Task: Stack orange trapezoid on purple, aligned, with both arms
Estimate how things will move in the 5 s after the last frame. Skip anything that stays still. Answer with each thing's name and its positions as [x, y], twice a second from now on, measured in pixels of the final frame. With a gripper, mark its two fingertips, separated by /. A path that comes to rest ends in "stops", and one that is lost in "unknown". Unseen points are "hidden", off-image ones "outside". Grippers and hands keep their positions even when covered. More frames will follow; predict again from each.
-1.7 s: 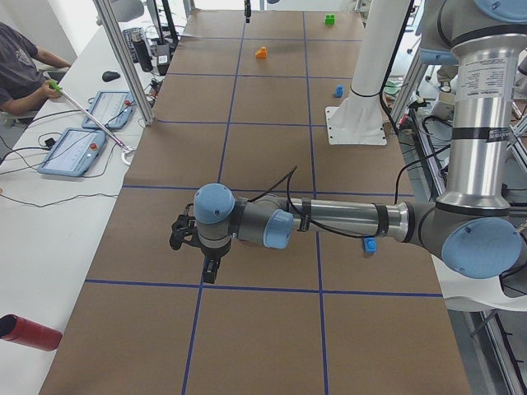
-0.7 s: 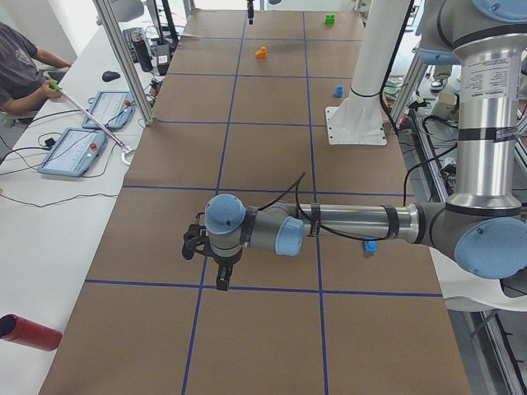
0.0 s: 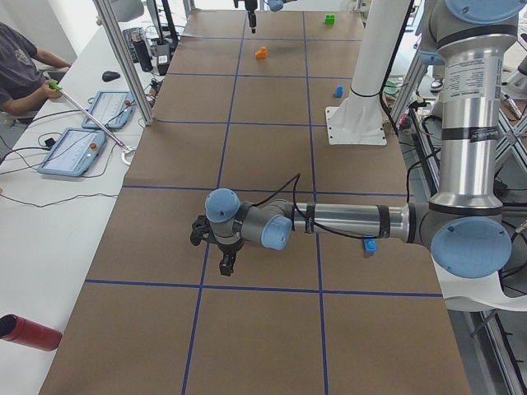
purple trapezoid block: hidden hidden hidden [253, 224] [246, 200] [246, 164] [251, 127] [253, 121] [257, 119] [260, 119] [262, 119]
robot's left gripper: [231, 270]/[239, 245] [242, 246]/[244, 225] [249, 241]/[250, 222] [250, 232]/[251, 223] [246, 217]/[247, 210] [238, 164]/[239, 158] [250, 130]/[251, 125] [249, 126]/[251, 121] [255, 123]/[255, 118] [258, 124]/[259, 119] [260, 124]/[260, 119]

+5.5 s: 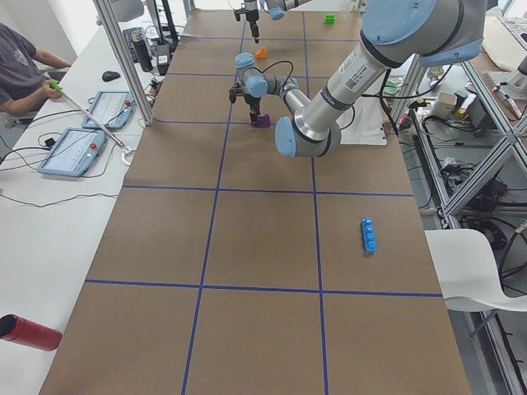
orange trapezoid block: [261, 53] [261, 53] [261, 53] [261, 53] [260, 53] [256, 52] [252, 60] [251, 82] [256, 95] [261, 109] hidden
robot's left gripper: [257, 125]/[259, 115] [249, 115]/[251, 103] [247, 114]/[249, 101] [246, 115]/[248, 102] [246, 115]/[248, 102] [246, 115]/[248, 102] [239, 125]/[241, 111] [236, 156]/[242, 142] [236, 169]/[242, 154] stops
robot's right gripper: [257, 43]/[254, 38] [255, 46]/[253, 40] [253, 53]/[254, 46] [257, 57]/[258, 50] [261, 57]/[260, 51] [263, 55]/[263, 52] [250, 58]/[251, 56] [252, 87]/[253, 84] [260, 110]/[260, 106] [262, 114]/[262, 110] [264, 115]/[264, 111]

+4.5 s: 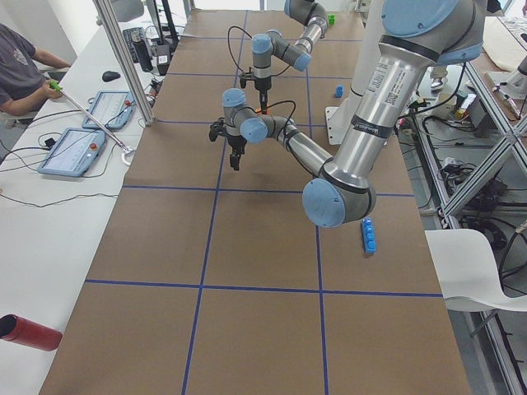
robot's left gripper: [237, 169]/[242, 154] [237, 168]/[242, 153] [237, 168]/[242, 153] [237, 167]/[242, 152] [237, 166]/[242, 151] [237, 164]/[242, 149] [234, 167]/[240, 151] [222, 202]/[232, 185] [210, 259]/[223, 235] [214, 285]/[226, 258] [209, 294]/[219, 264]
robot's right gripper: [262, 114]/[262, 110] [264, 115]/[264, 111] [265, 115]/[265, 111] [266, 116]/[266, 112] [267, 117]/[267, 113] [267, 118]/[266, 111] [255, 100]/[256, 91] [249, 69]/[250, 61] [253, 35]/[254, 27] [264, 16]/[264, 8] [264, 13]/[264, 5]

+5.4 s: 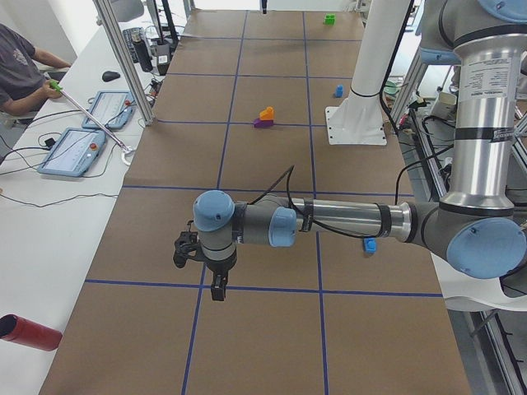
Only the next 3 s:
robot's left gripper: [221, 295]/[227, 265] [223, 285]/[228, 256] [225, 287]/[231, 259] [231, 288]/[236, 260] [232, 275]/[237, 247] [227, 268]/[234, 241] [225, 268]/[232, 241]

